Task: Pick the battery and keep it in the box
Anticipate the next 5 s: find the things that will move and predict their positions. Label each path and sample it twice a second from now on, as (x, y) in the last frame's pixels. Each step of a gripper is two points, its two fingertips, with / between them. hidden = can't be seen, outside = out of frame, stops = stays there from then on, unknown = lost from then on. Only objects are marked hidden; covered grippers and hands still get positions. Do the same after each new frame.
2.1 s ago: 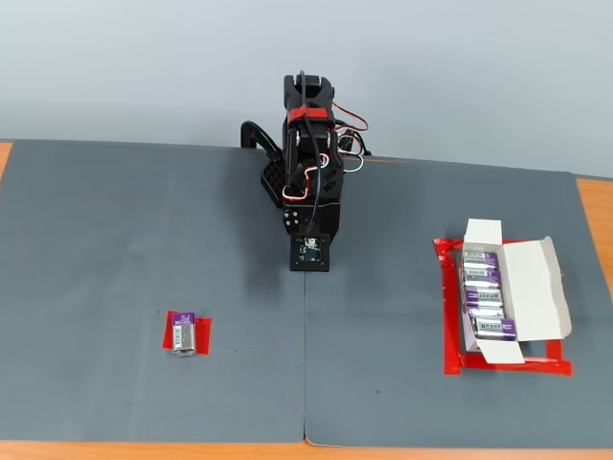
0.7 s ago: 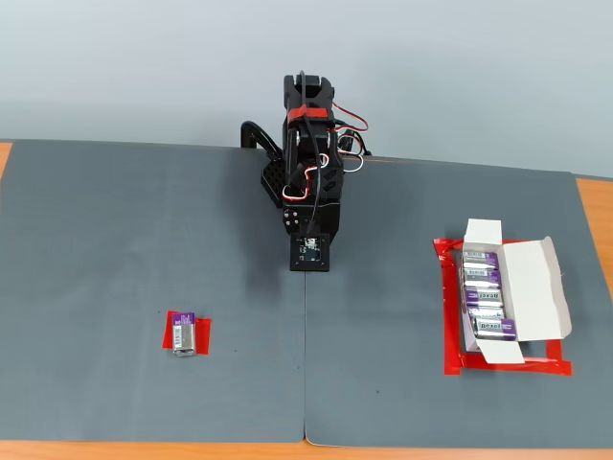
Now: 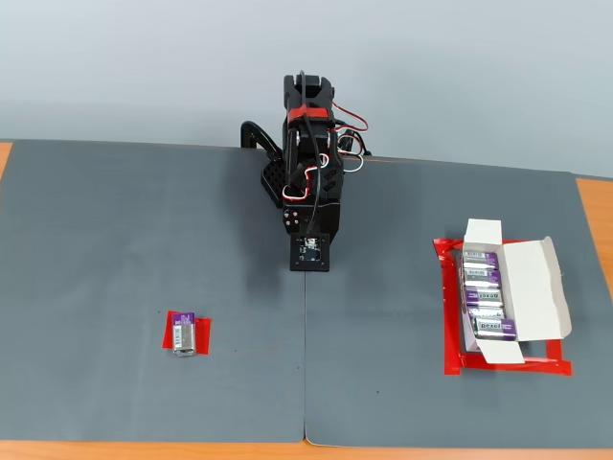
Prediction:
gripper: (309, 270)/(309, 270) (309, 270)/(309, 270) (296, 272)/(296, 272) (257, 280)/(257, 280) (211, 296)/(211, 296) (188, 318)/(188, 318) (186, 329)/(186, 329) (192, 334)/(169, 328) (198, 334)/(174, 331) (203, 333)/(179, 331) (204, 333)/(184, 331)

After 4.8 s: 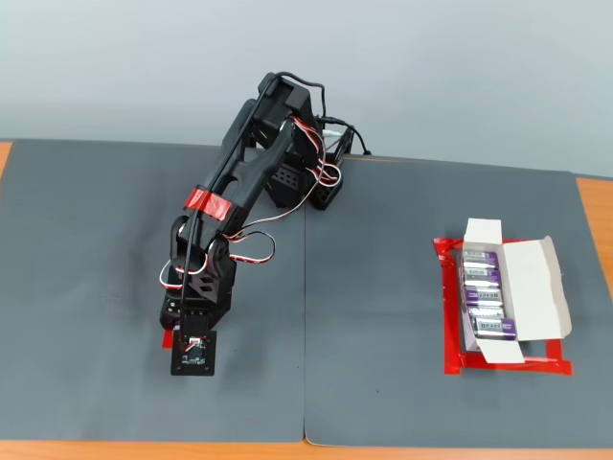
purple and silver 9V battery: (184, 334) hidden hidden (207, 336) (268, 340) (376, 334) (464, 305) (499, 281) (503, 276) (498, 278) (494, 284)
gripper: (204, 334)/(180, 331) (204, 333)/(191, 332) (200, 334)/(187, 332) (196, 335)/(183, 331) (263, 339)/(248, 337) (367, 340)/(354, 343) (468, 300)/(459, 308) (494, 278)/(490, 287) (499, 274)/(496, 283) (491, 276)/(488, 285) (491, 276)/(488, 285)

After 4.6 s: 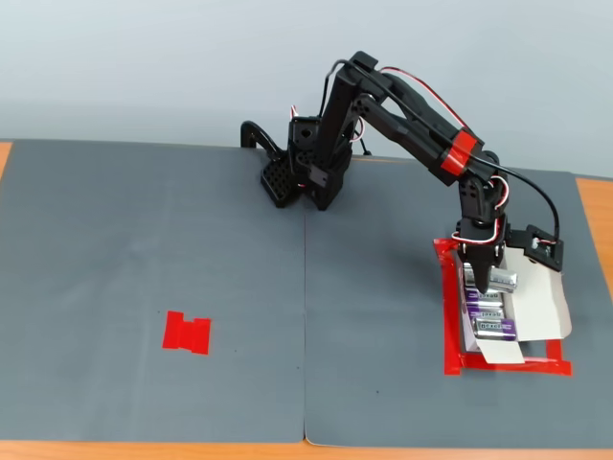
purple and silver 9V battery: (497, 279) (493, 285) (490, 291) stops
gripper: (491, 276)/(488, 285) (491, 276)/(488, 286) (491, 277)/(487, 292) (488, 272)/(488, 273) (477, 258)/(477, 258) (379, 266)/(379, 266) (316, 259)/(316, 259) (312, 270)/(312, 270) (308, 283)/(308, 283) (308, 282)/(308, 282) (312, 275)/(312, 275)

